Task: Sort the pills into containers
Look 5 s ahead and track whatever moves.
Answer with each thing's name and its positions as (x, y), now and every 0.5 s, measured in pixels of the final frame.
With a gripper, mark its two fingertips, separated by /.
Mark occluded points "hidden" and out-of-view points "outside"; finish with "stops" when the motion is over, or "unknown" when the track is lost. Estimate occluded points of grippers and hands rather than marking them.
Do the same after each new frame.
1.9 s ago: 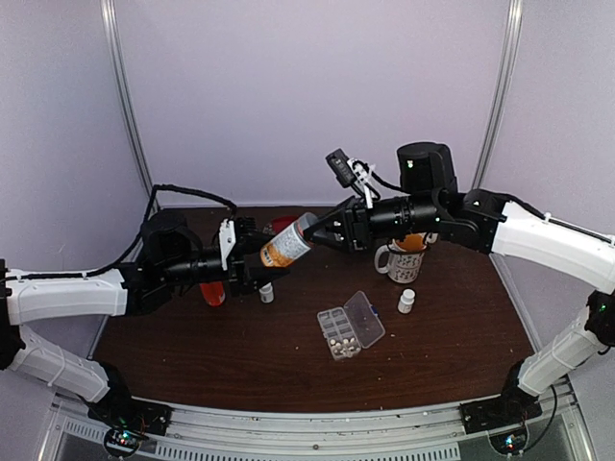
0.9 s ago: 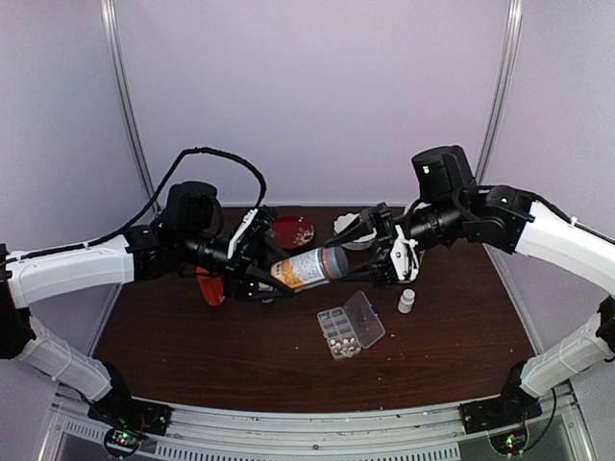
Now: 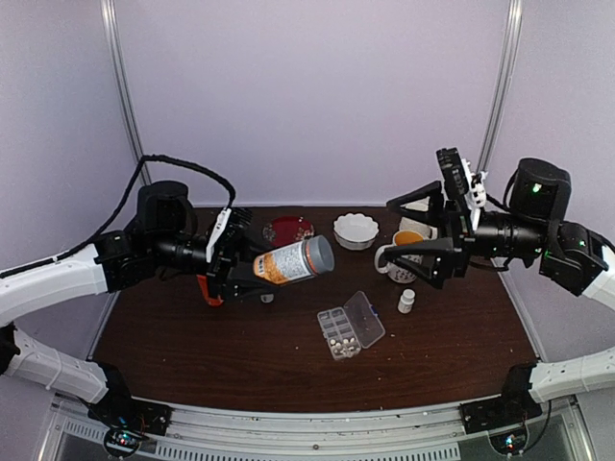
pill bottle with orange and white label: (288, 262) (289, 245) (294, 240) (296, 239) (296, 239) (296, 239) (297, 245) (300, 256) (304, 266) (303, 290) (306, 311)
gray bottle cap with orange rim: (319, 255) (318, 235) (323, 231) (325, 232) (325, 231) (324, 231) (329, 235) (341, 242) (357, 241) (390, 246) (395, 272)
robot's left gripper: (284, 259)/(279, 287) (281, 239)/(282, 268) (284, 230)/(288, 259) (287, 232)/(290, 261) (288, 231)/(291, 260) (289, 231)/(291, 260) (291, 239)/(292, 268) (296, 251)/(294, 280) (294, 260)/(294, 287) (293, 285)/(296, 306) (296, 312)/(300, 330)
robot's right gripper: (385, 253)/(388, 206) (396, 194)/(405, 211) (340, 212)/(361, 230) (321, 224)/(338, 237) (318, 228)/(332, 240) (318, 231)/(331, 238) (327, 255)/(326, 228) (344, 261)/(334, 230) (363, 253)/(364, 215) (395, 237)/(406, 217) (389, 281)/(400, 271)

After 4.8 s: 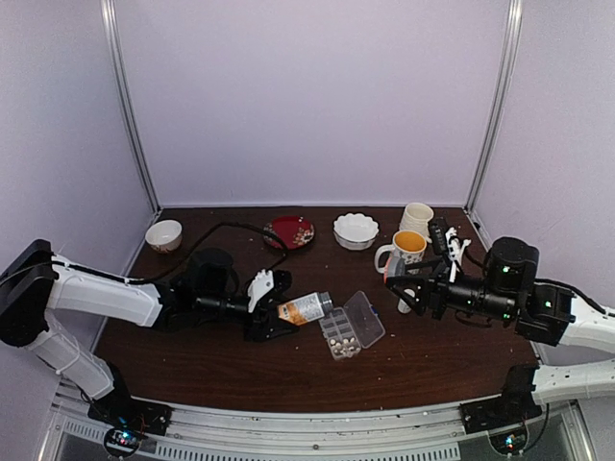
pill bottle with orange and white label: (305, 309) (307, 316) (310, 314) (313, 312) (316, 310) (318, 308) (317, 309) (316, 311) (316, 311) (318, 308) (319, 306)
gray bottle cap with orange rim: (394, 273) (398, 271) (397, 273) (397, 275) (396, 277) (396, 277) (396, 278) (396, 279) (397, 280) (405, 296) hidden
robot's left gripper: (294, 308)/(298, 328) (295, 317)/(301, 334) (300, 323)/(306, 339) (304, 309)/(312, 325) (301, 311)/(310, 326) (304, 308)/(312, 323) (301, 310)/(310, 325) (301, 312)/(310, 326) (302, 311)/(311, 325) stops
robot's right gripper: (388, 281)/(399, 270) (391, 278)/(403, 269) (390, 279)/(402, 270) (390, 284)/(402, 275) (389, 286)/(402, 277) (389, 286)/(402, 277) (389, 288)/(402, 279) (389, 288)/(402, 279) (390, 289)/(402, 280) (396, 300)/(412, 293) (410, 333)/(428, 327)

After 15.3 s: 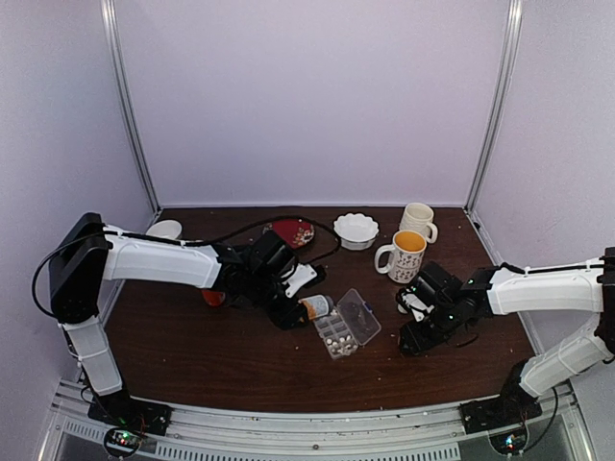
pill bottle with orange and white label: (312, 307) (309, 306) (305, 308) (303, 296) (283, 250) (268, 211) (301, 242) (309, 264) (311, 267) (319, 268) (324, 282)
gray bottle cap with orange rim: hidden hidden hidden (409, 283) (397, 240) (380, 198) (350, 228) (340, 247) (345, 256) (356, 258) (361, 277)
robot's left gripper: (296, 309)/(307, 323) (289, 304)/(301, 319) (289, 310)/(300, 324) (290, 304)/(300, 319) (293, 263)/(298, 284) (265, 208)/(267, 240) (303, 245)/(302, 271) (305, 269)/(302, 293) (304, 270)/(299, 294) (319, 272)/(308, 293) (320, 287)/(311, 303)
robot's right gripper: (401, 348)/(419, 341) (401, 348)/(418, 341) (400, 347)/(417, 340) (404, 309)/(420, 301) (391, 246)/(396, 233) (382, 212)/(380, 194) (353, 251)/(351, 229) (342, 263)/(342, 239) (344, 271)/(344, 245) (361, 280)/(352, 244) (368, 295)/(355, 260)

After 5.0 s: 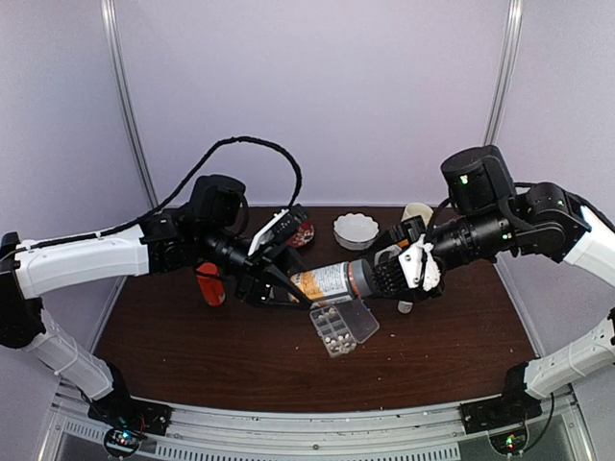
pill bottle with orange and white label: (325, 283) (328, 277) (317, 258) (309, 237) (311, 229) (312, 242) (317, 255) (317, 266) (318, 277) (318, 284) (318, 284)
gray bottle cap with orange rim: (361, 279) (365, 274) (353, 253) (342, 233) (343, 228) (342, 241) (347, 248) (348, 260) (350, 272) (351, 280) (351, 280)
robot's left gripper: (321, 289)/(311, 304) (326, 281)/(314, 294) (316, 260)/(305, 282) (302, 224)/(304, 257) (305, 217)/(308, 248) (303, 228)/(307, 257) (306, 244)/(311, 274) (315, 266)/(314, 297) (313, 276)/(310, 306) stops
robot's right gripper: (368, 296)/(355, 262) (365, 294)/(358, 258) (352, 278)/(349, 241) (334, 242)/(346, 235) (339, 223)/(345, 249) (359, 192)/(354, 253) (391, 257)/(405, 221) (368, 293)/(363, 223) (362, 303)/(350, 238) (356, 298)/(347, 264) (355, 300)/(345, 257)

